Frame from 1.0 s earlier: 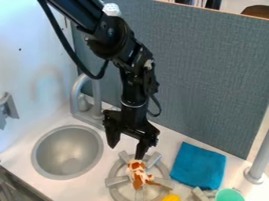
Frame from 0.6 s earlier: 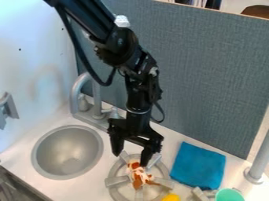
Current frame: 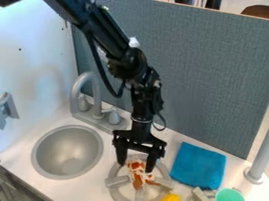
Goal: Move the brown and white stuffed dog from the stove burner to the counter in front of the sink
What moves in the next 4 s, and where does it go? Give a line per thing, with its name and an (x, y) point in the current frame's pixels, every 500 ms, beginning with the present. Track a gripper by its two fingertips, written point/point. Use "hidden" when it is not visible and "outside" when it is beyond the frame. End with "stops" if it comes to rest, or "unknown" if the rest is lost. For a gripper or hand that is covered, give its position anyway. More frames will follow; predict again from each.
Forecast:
brown and white stuffed dog: (139, 174) (139, 174) (138, 176) (122, 176) (97, 175) (75, 176) (71, 187) (82, 186) (93, 185)
black robot gripper: (121, 165)/(148, 172) (121, 170)/(147, 177) (125, 172)/(146, 177) (112, 173)/(129, 176) (86, 171)/(103, 175) (65, 173)/(83, 176) (62, 184)/(79, 188) (69, 178)/(90, 182) (77, 172)/(100, 176)

